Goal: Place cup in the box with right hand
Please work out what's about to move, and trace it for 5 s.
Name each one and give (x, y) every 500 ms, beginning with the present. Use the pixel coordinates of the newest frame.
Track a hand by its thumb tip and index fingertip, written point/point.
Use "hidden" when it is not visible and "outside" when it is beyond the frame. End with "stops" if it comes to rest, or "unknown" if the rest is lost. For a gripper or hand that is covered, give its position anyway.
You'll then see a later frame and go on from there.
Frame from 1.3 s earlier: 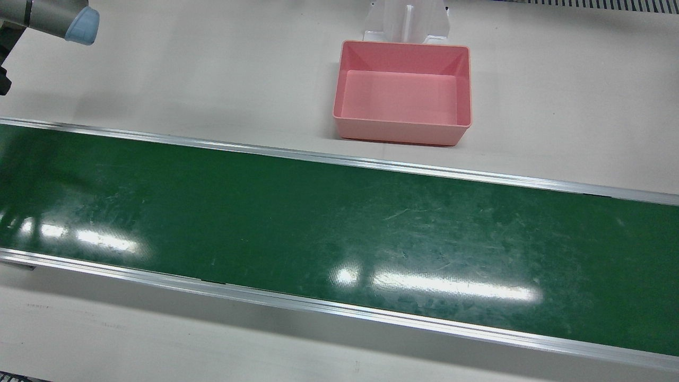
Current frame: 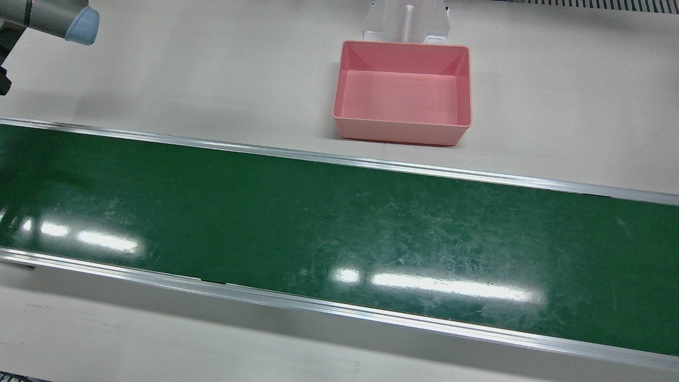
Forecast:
light blue plastic cup: hidden hidden hidden (648, 272) (589, 263) (530, 254) (471, 245) (411, 236) (352, 228) (293, 220) (240, 214)

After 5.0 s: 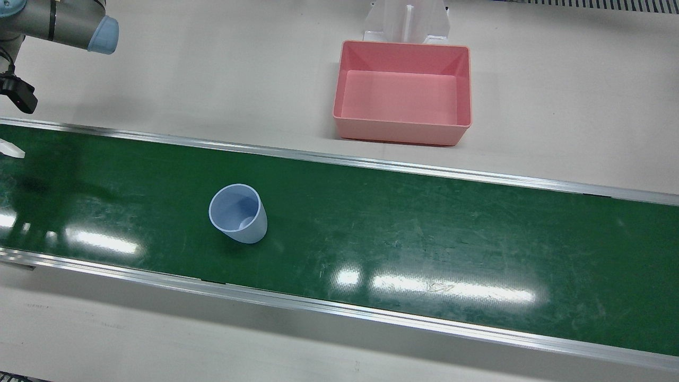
light blue plastic cup: (238, 213) (191, 207) (145, 201) (99, 195) (57, 189) (39, 183) (52, 152) (100, 107) (267, 75) (342, 59) (372, 51)
white five-fingered robot hand: (23, 156)/(0, 230) (37, 157)/(5, 233) (51, 158)/(9, 235) (65, 159)/(14, 238) (72, 160)/(23, 239) (70, 169)/(42, 226) (89, 142)/(71, 196) (138, 92)/(124, 158) (281, 52)/(295, 116) (348, 35)/(371, 97) (378, 28)/(401, 88)

